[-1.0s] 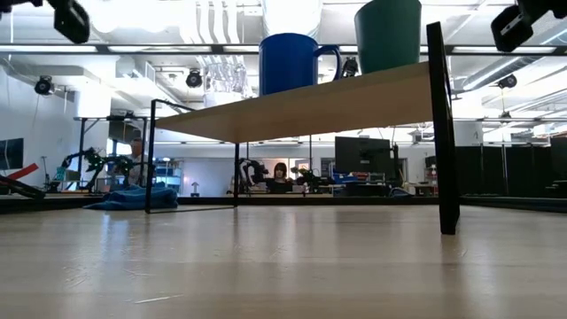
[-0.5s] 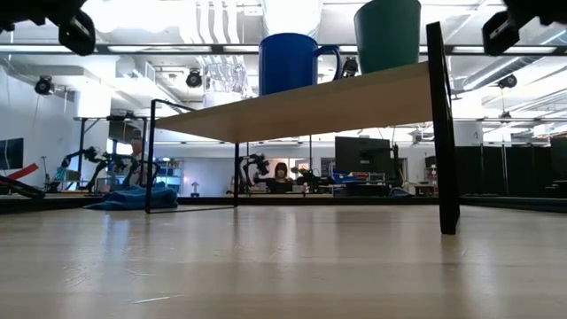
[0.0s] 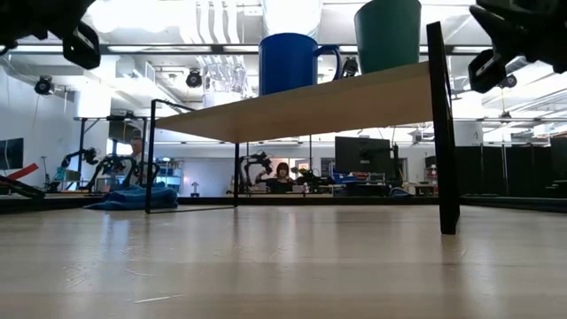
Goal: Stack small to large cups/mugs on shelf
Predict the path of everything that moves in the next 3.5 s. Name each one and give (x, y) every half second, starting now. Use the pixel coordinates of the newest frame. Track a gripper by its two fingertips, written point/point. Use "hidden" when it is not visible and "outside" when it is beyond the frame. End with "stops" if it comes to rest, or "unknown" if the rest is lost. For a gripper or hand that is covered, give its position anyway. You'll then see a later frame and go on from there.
robot's left gripper: outside (100, 4)/(100, 4) (103, 14)/(103, 14) (105, 21)/(105, 21) (106, 26)/(106, 26) stops

